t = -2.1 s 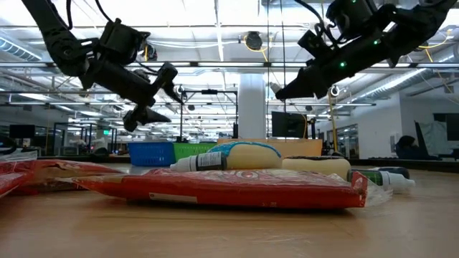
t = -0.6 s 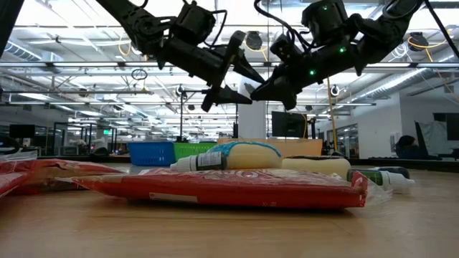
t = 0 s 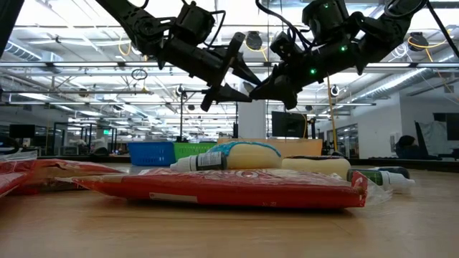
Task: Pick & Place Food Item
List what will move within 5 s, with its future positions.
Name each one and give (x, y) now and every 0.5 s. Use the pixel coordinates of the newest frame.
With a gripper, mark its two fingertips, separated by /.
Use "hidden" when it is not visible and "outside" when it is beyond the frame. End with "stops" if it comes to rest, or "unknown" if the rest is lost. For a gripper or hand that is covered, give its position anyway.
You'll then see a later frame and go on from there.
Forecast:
small dark dropper bottle with white cap: (254, 92) (252, 94) (224, 90) (176, 108) (149, 133) (150, 140) hidden hidden hidden hidden hidden
robot's left gripper: (253, 100)/(262, 85) (255, 95)/(258, 91) (231, 87)/(234, 84) (169, 111)/(173, 110) (151, 130)/(155, 129) (153, 144)/(158, 143) (155, 142)/(162, 142) (158, 133)/(172, 129) (172, 89)/(184, 81) (177, 86)/(189, 77) (180, 84)/(192, 73)
robot's right gripper: (253, 94)/(255, 91) (254, 95)/(255, 92) (270, 91)/(276, 88) (297, 81)/(304, 79) (299, 81)/(306, 81) (299, 81)/(306, 81) (299, 83)/(306, 82) (297, 80)/(303, 80) (303, 53)/(297, 65) (372, 118)/(361, 130) (386, 176)/(374, 179)

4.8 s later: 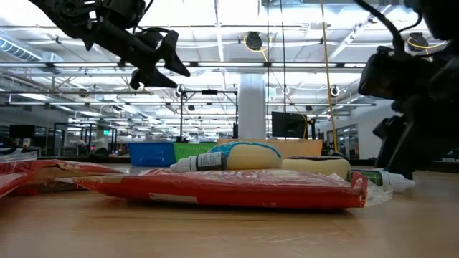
small dark dropper bottle with white cap: (389, 174) (389, 174) (387, 173) (330, 100) (270, 84) (264, 87) (263, 88) (263, 88) (237, 89) (204, 96) (170, 115)
robot's left gripper: (179, 85)/(191, 75) (181, 84)/(192, 73) (181, 84)/(192, 73) (188, 80)/(197, 68) (226, 90)/(230, 74) (252, 102)/(259, 79) (267, 97)/(274, 76) (269, 91)/(271, 85) (252, 81)/(254, 76) (208, 102)/(211, 100) (168, 122)/(171, 121)
robot's right gripper: (387, 169)/(375, 174) (395, 181)/(378, 180) (389, 180)/(383, 180) (328, 98)/(325, 99) (269, 84)/(270, 84) (264, 92)/(265, 89) (263, 90)/(264, 87) (263, 90)/(264, 86) (275, 81)/(280, 76) (293, 80)/(297, 77) (297, 88)/(300, 84)

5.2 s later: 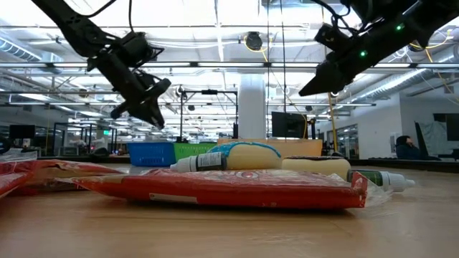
small dark dropper bottle with white cap: (156, 122) (153, 121) (150, 128) (149, 134) (151, 139) (153, 142) (153, 143) hidden hidden hidden hidden
robot's left gripper: (161, 125)/(164, 123) (159, 123)/(162, 121) (153, 128)/(156, 127) (149, 139)/(154, 138) (152, 136)/(159, 135) (150, 136)/(160, 134) (154, 133)/(164, 131) (164, 124)/(173, 121) (166, 121)/(175, 118) (168, 119)/(177, 116) (171, 120)/(179, 116)
robot's right gripper: (302, 90)/(306, 86) (320, 71)/(323, 72) (331, 55)/(332, 58) (331, 54)/(332, 57) (331, 54)/(332, 57) (331, 53)/(332, 56) (329, 42)/(328, 47) (328, 18)/(315, 36) (335, 92)/(322, 96) (397, 175)/(371, 173) (393, 192)/(377, 188)

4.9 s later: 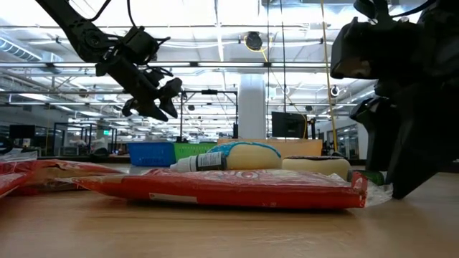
green dropper bottle with white cap: (380, 181) (381, 180) (335, 96) (287, 86) (259, 70) (256, 68) (258, 72) (260, 75) (260, 76) (240, 85) (209, 102)
robot's left gripper: (170, 120)/(178, 116) (172, 120)/(180, 116) (189, 117)/(196, 110) (218, 72)/(222, 58) (231, 78)/(236, 49) (258, 74)/(264, 45) (267, 81)/(275, 54) (267, 82)/(271, 68) (266, 78)/(267, 73) (250, 86)/(252, 82) (186, 112)/(189, 111)
robot's right gripper: (394, 193)/(376, 189) (388, 181)/(380, 180) (339, 99)/(336, 99) (286, 90)/(286, 87) (260, 72)/(261, 69) (259, 70)/(260, 67) (261, 74)/(262, 70) (266, 83)/(267, 79) (265, 80)/(269, 77) (273, 62)/(277, 62) (297, 60)/(300, 62)

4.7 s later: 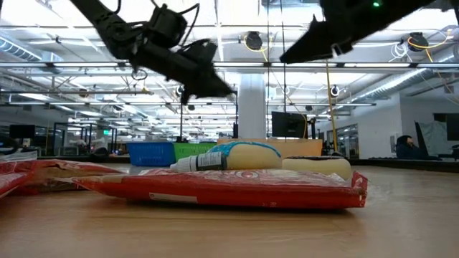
green dropper bottle with white cap: (228, 91) (196, 109) (164, 126) (157, 138) hidden hidden hidden hidden hidden hidden hidden
chocolate-frosted toy donut: (316, 168) (316, 168) (316, 168) (316, 168) (316, 168) (316, 168) (315, 166) (311, 153) (307, 140) (268, 83) (265, 77)
robot's left gripper: (230, 95)/(232, 92) (167, 125)/(170, 124) (159, 129)/(162, 129) (157, 142)/(162, 141) (157, 141)/(171, 138) (192, 104)/(201, 93) (196, 98)/(204, 85) (194, 101)/(202, 89) (198, 93)/(207, 75) (228, 87)/(237, 64) (253, 78)/(263, 55)
robot's right gripper: (284, 58)/(287, 59) (297, 54)/(301, 54) (288, 47)/(288, 51) (287, 53)/(287, 58) (288, 51)/(287, 57) (297, 40)/(291, 47) (305, 141)/(299, 140) (319, 177)/(310, 172) (300, 134)/(299, 133) (269, 78)/(269, 77) (266, 72)/(267, 71)

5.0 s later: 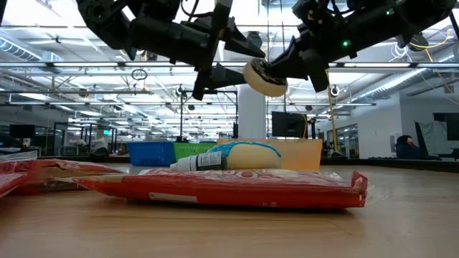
chocolate-frosted toy donut: (265, 77) (259, 76) (243, 85) (211, 107) (205, 130) (204, 142) (202, 144) hidden hidden hidden hidden
robot's left gripper: (253, 78)/(263, 55) (253, 78)/(257, 70) (235, 70)/(237, 67) (208, 101)/(210, 100) (201, 134)/(203, 133) (201, 137)/(204, 135) (196, 140)/(205, 135) (196, 136)/(208, 130) (198, 134)/(211, 131) (199, 135)/(211, 131) (200, 147)/(213, 144)
robot's right gripper: (266, 72)/(267, 71) (265, 69)/(266, 68) (265, 69)/(268, 67) (275, 77)/(280, 74) (281, 91)/(285, 88) (281, 92)/(286, 89) (281, 92)/(286, 89) (281, 92)/(286, 89) (280, 91)/(285, 88) stops

